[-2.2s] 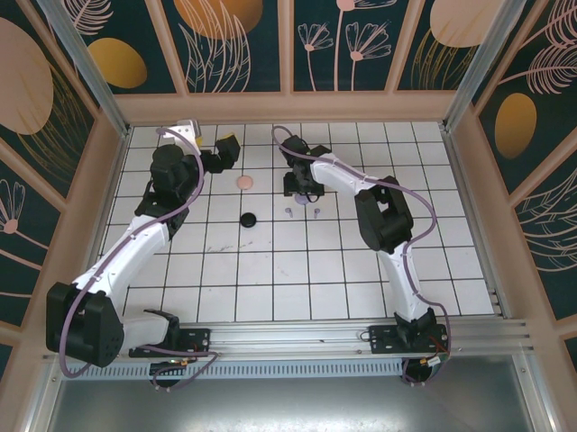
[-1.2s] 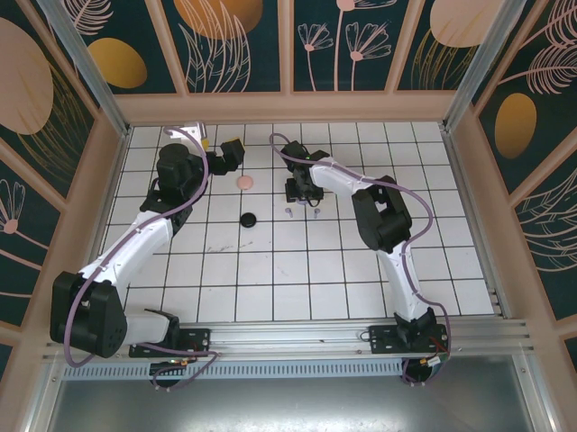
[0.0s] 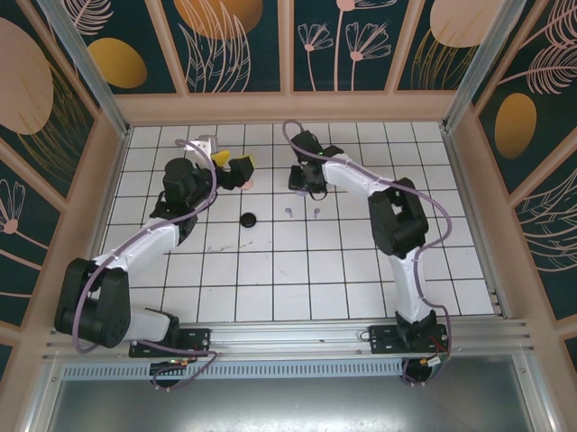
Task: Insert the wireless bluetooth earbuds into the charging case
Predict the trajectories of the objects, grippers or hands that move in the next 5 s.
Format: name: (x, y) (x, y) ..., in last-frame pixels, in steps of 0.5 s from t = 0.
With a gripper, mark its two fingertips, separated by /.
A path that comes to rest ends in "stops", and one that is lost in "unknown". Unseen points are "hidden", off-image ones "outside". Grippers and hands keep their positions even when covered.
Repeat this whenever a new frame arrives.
purple charging case: (302, 188) (295, 150) (286, 149) (277, 151) (272, 152) (272, 152) (273, 152) (277, 153) (288, 162) (290, 164) (292, 166)
robot's left gripper: (229, 153)/(251, 156) (253, 163)/(269, 169) (269, 158)/(278, 163) (274, 155)/(281, 160) (274, 154)/(280, 158) (273, 153)/(278, 157) (274, 154)/(277, 156) (276, 155)/(279, 157) (287, 163)/(288, 166) (291, 168)/(292, 171) (291, 169)/(293, 171)
robot's right gripper: (296, 185)/(307, 187) (291, 143)/(300, 150) (283, 140)/(290, 149) (273, 144)/(280, 153) (269, 146)/(277, 155) (270, 146)/(277, 155) (271, 145)/(278, 154) (291, 120)/(303, 136) (308, 164)/(324, 166) (299, 170)/(311, 167) (298, 169)/(309, 166)

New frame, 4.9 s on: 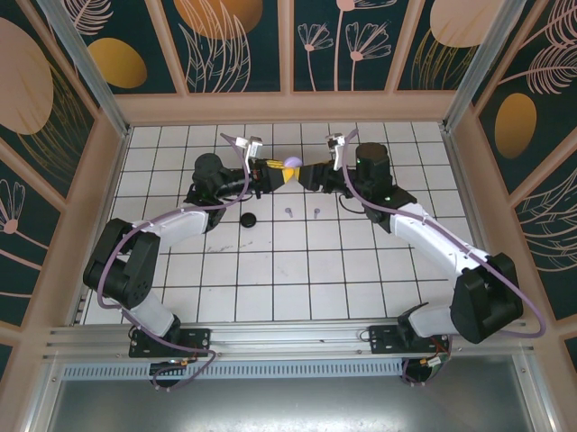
purple charging case: (292, 166) (291, 166) (292, 168) (292, 168) (291, 168) (296, 161) (301, 153) (303, 157) (289, 166) stops
robot's left gripper: (291, 168)/(293, 171) (290, 170)/(291, 173) (291, 172)/(292, 175) (291, 172)/(292, 175) (291, 172)/(292, 175) (291, 171)/(291, 174) (281, 155)/(290, 168) (282, 149)/(290, 166) (285, 166)/(289, 180) (284, 170)/(287, 182) (285, 171)/(287, 179)
robot's right gripper: (296, 170)/(308, 167) (312, 162)/(322, 161) (307, 170)/(314, 167) (301, 172)/(306, 170) (297, 168)/(302, 167) (298, 167)/(298, 167) (308, 154)/(308, 154) (312, 154)/(312, 154) (299, 163)/(299, 163) (291, 165)/(291, 164) (292, 165)/(292, 165)

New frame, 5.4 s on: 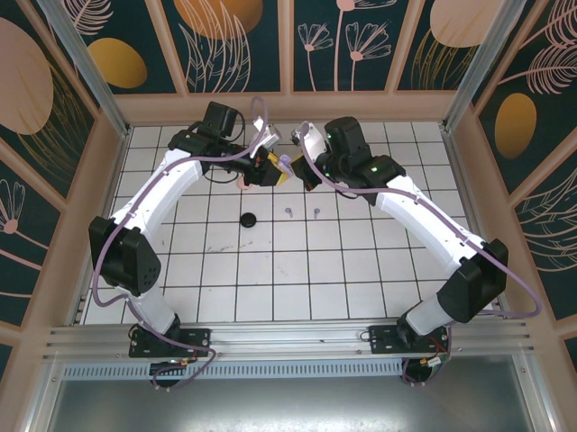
purple charging case: (285, 166) (270, 159) (254, 153) (239, 147) (236, 145) (232, 144) (232, 144) (232, 144) (234, 152) (240, 159) (251, 158)
robot's left gripper: (286, 170)/(287, 176) (287, 170)/(288, 174) (261, 151)/(265, 157) (243, 149)/(248, 153) (239, 147)/(244, 151) (237, 145)/(242, 150) (236, 145)/(241, 150) (236, 145)/(241, 150) (238, 151)/(243, 156) (242, 161)/(247, 167) (255, 158)/(260, 165)
robot's right gripper: (292, 165)/(293, 164) (292, 163)/(298, 157) (315, 157)/(334, 149) (302, 187)/(317, 185) (286, 204)/(299, 201) (282, 209)/(293, 206) (284, 211)/(293, 208) (285, 211)/(291, 209) (287, 209)/(291, 208) (288, 154)/(291, 153) (286, 133)/(289, 131)

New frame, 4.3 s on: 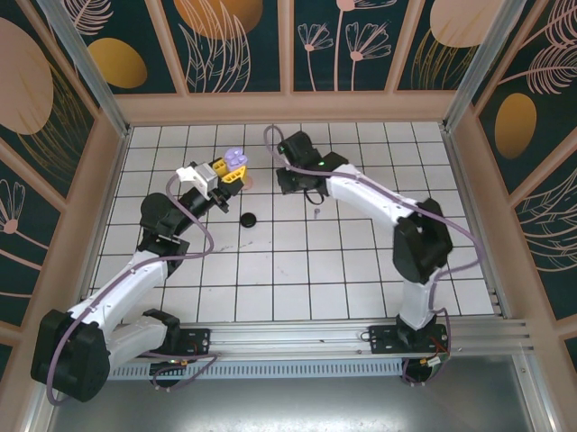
purple charging case: (235, 159) (247, 158) (259, 156) (260, 156) (261, 154) (262, 155) stops
robot's left gripper: (239, 160)/(244, 166) (249, 161)/(254, 168) (264, 157)/(268, 164) (266, 156)/(270, 164) (267, 155)/(271, 163) (268, 156)/(271, 163) (268, 157)/(272, 164) stops
robot's right gripper: (286, 180)/(289, 179) (292, 132)/(295, 131) (275, 146)/(278, 144) (265, 152)/(268, 149) (261, 155)/(263, 153) (260, 155)/(262, 153) (265, 148)/(267, 146) (262, 150)/(263, 148) (263, 149)/(264, 148) (263, 151)/(264, 151) (266, 156)/(266, 155)

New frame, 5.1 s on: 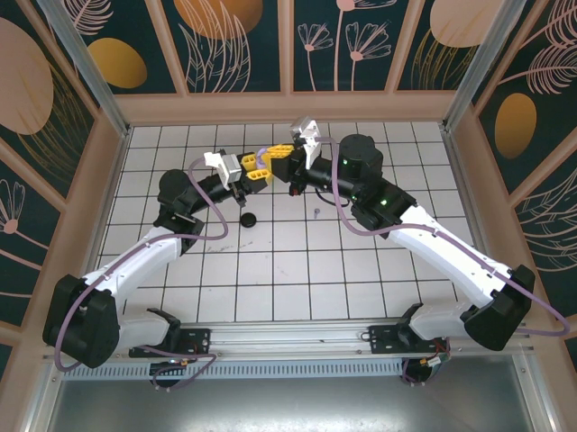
purple charging case: (264, 158) (263, 156) (262, 156) (260, 157) (258, 159) (255, 160) stops
purple earbud: (261, 158) hidden (259, 156) (257, 158) (255, 160) (253, 161) stops
robot's left gripper: (270, 160)/(274, 167) (270, 159)/(273, 166) (270, 158)/(273, 166) (268, 159)/(272, 166) (260, 156)/(265, 163) (257, 159)/(262, 165) (256, 160)/(261, 166) stops
robot's right gripper: (266, 156)/(266, 155) (262, 157)/(263, 156) (255, 164)/(265, 152) (276, 128)/(294, 117) (315, 151)/(333, 156) (319, 201)/(330, 204) (313, 199)/(323, 201) (312, 206)/(321, 208) (311, 207)/(319, 209) stops

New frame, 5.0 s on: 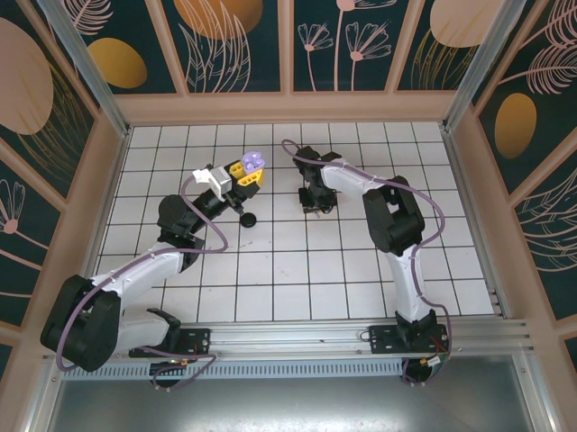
purple charging case: (252, 163) (252, 163) (253, 162) (254, 162) (259, 160) (264, 153) (265, 149) stops
purple earbud: (250, 164) (250, 164) (250, 162) (251, 163) (256, 161) (261, 155) (262, 151) stops
purple earbud: (317, 212) (317, 212) (318, 210) hidden hidden hidden hidden hidden (268, 146) hidden (273, 149)
robot's left gripper: (257, 164)/(262, 170) (257, 163)/(262, 169) (257, 163)/(262, 169) (258, 163)/(263, 169) (262, 163)/(267, 169) (268, 152)/(273, 158) stops
robot's right gripper: (311, 211)/(319, 210) (312, 212)/(318, 211) (314, 211)/(317, 211) (306, 177)/(309, 178) (299, 127)/(301, 127) (293, 117)/(295, 118) (276, 133)/(279, 133) (272, 136)/(274, 136) (270, 140)/(272, 140) (269, 144)/(272, 144) (272, 126)/(287, 126)

